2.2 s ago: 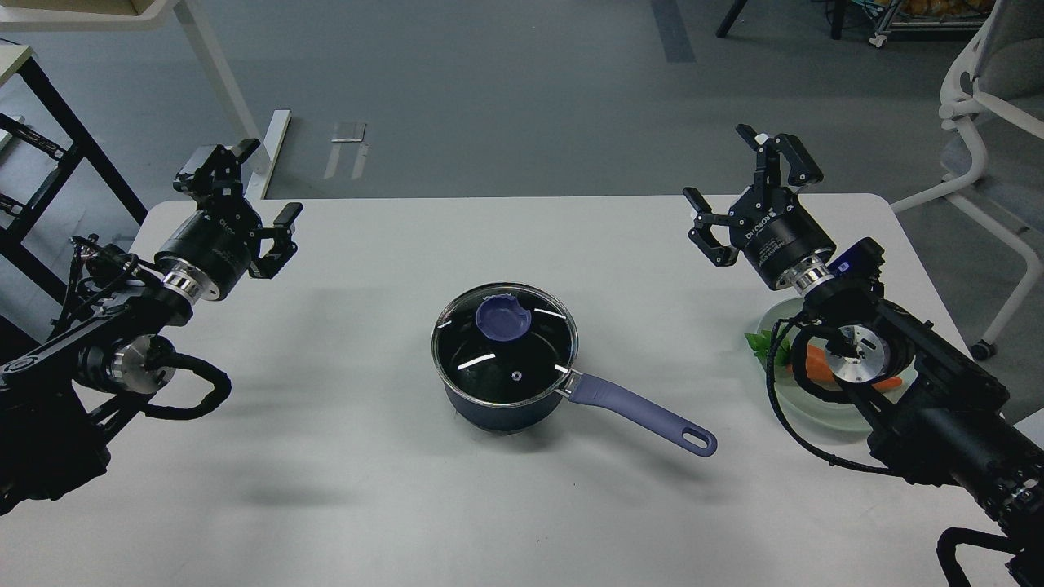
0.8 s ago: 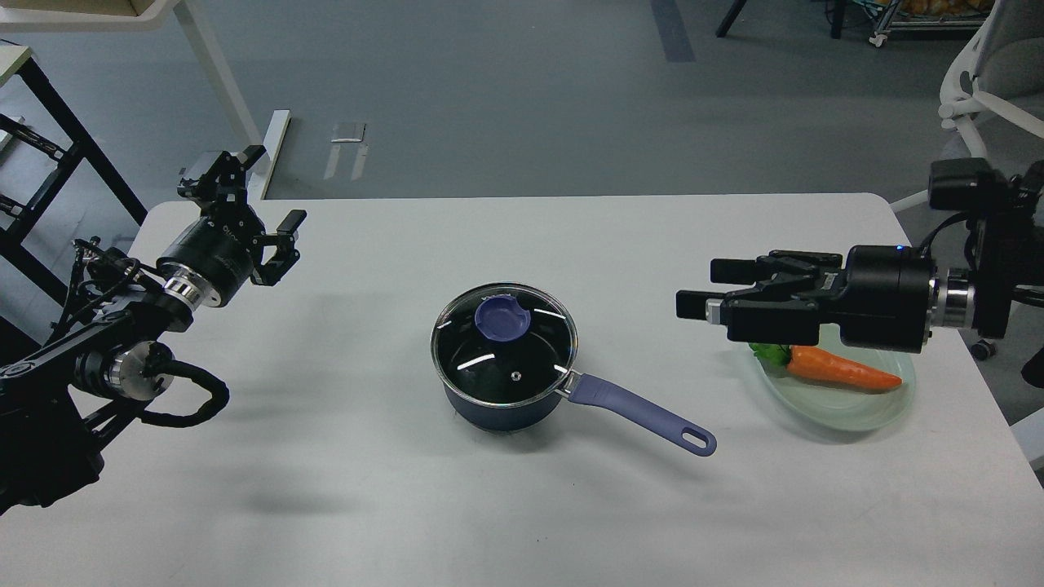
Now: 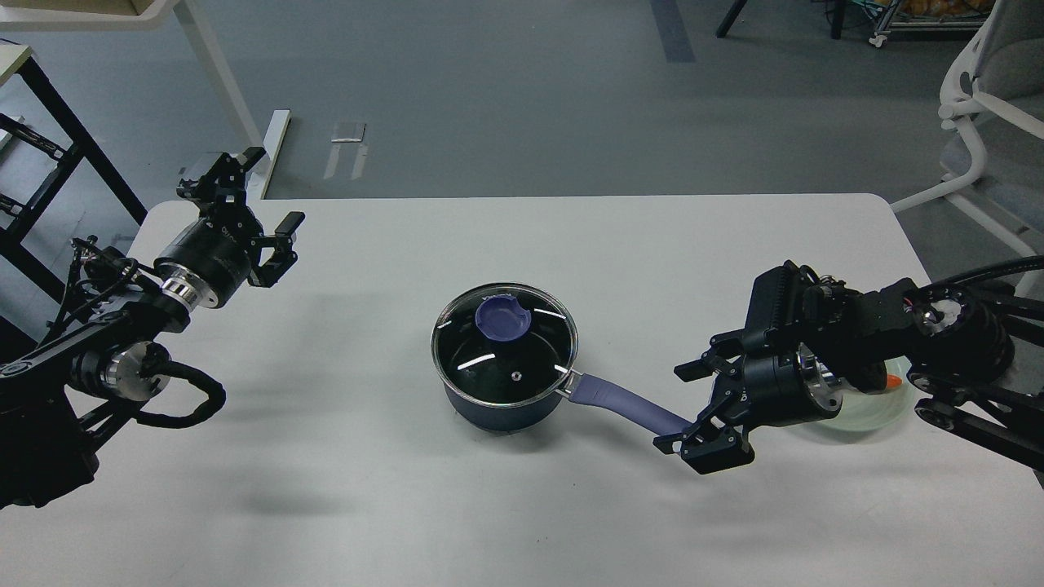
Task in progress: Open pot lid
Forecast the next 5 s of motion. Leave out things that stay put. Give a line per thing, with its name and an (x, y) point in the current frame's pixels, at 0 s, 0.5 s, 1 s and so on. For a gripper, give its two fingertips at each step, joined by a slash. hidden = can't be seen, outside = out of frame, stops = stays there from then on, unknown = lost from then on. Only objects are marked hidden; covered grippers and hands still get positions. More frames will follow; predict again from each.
robot's left gripper: (258, 151)/(296, 210) (251, 150)/(289, 210) (247, 149)/(286, 209) (244, 148)/(283, 208) (242, 148)/(281, 208) (243, 146)/(282, 207) (395, 169)/(372, 199) (514, 335)/(488, 275) (515, 342)/(491, 281) (512, 350)/(489, 292) (517, 345)/(495, 295)
robot's right gripper: (661, 453)/(681, 388) (620, 454)/(639, 401) (620, 449)/(634, 412) (624, 456)/(634, 427) (625, 453)/(633, 433) stops

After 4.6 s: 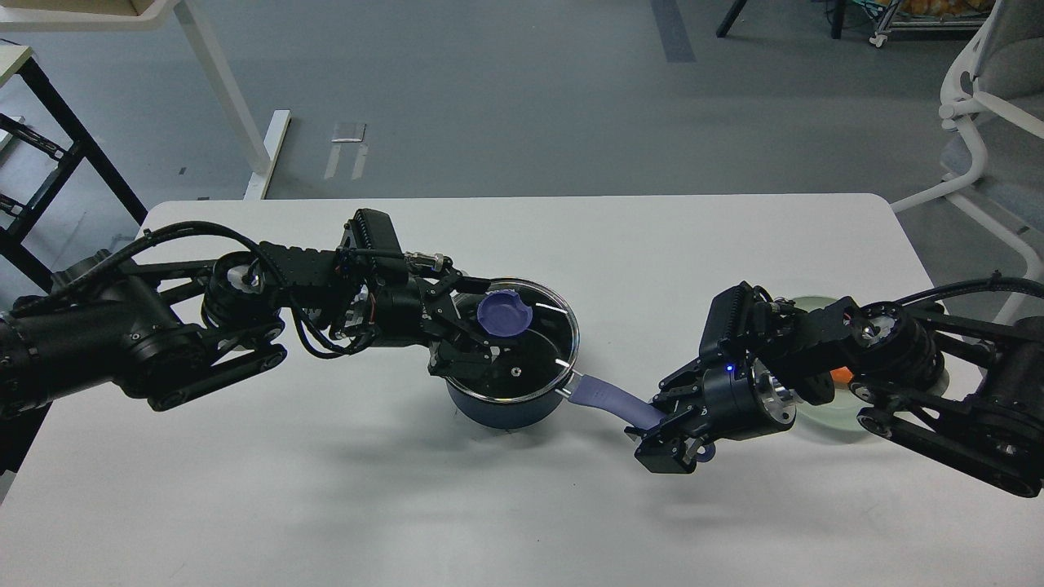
glass pot lid with blue knob: (507, 338) (507, 338) (511, 334) (515, 329) (466, 293) (390, 274) (337, 319) (285, 364) (265, 388) stops
robot's left gripper: (514, 349)/(491, 293) (516, 347)/(495, 298) (516, 339)/(502, 308) (517, 333)/(504, 304) (482, 289)/(466, 261) (367, 274)/(349, 248) (268, 369)/(250, 342) (258, 385)/(239, 354) (256, 410)/(224, 360) (266, 305)/(219, 273) (254, 211)/(211, 227)
robot's right gripper: (628, 447)/(633, 431) (628, 447)/(634, 432) (628, 447)/(634, 432) (627, 447)/(633, 431) (628, 447)/(634, 431) (627, 446)/(633, 431) (628, 446)/(634, 430) (627, 446)/(633, 431) (627, 446)/(633, 430) (629, 450)/(641, 420) (643, 454)/(667, 397)

